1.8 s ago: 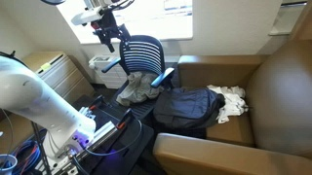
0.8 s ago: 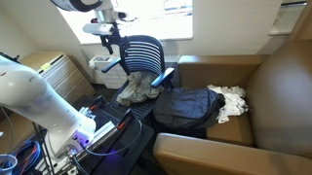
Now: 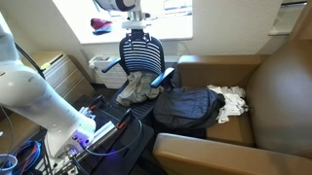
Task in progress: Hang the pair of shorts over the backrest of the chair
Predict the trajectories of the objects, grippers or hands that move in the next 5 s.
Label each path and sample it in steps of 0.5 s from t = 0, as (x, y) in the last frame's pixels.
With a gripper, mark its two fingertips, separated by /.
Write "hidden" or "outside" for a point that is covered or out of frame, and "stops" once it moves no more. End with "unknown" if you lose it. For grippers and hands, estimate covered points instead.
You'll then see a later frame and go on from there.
gripper: (147, 49)/(134, 49) (142, 59)/(129, 57) (139, 77)/(128, 73) (138, 79)/(127, 75) (135, 89)/(125, 85) (137, 93)/(129, 90) (148, 93)/(141, 91) (149, 95)/(144, 93) (147, 94)/(145, 94) (142, 87)/(141, 86) (136, 74)/(136, 74)

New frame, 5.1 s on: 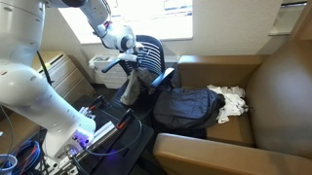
grey shorts: (136, 85) (135, 79) (133, 70) (130, 59) (132, 54) (134, 30) (146, 34) (155, 7) (152, 7) (159, 9) (153, 9)
gripper: (136, 72)/(135, 72) (125, 62)/(125, 62) (125, 59)/(124, 59) (118, 39)/(117, 39) (120, 33)/(119, 32) outside (135, 1)/(135, 0) outside outside outside outside

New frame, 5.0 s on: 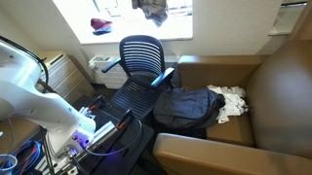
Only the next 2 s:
grey shorts: (153, 9) (143, 22) (139, 29) (139, 36) (138, 44)
gripper: outside outside (127, 11)/(126, 10) (131, 17)/(130, 15) (130, 18)/(129, 16)

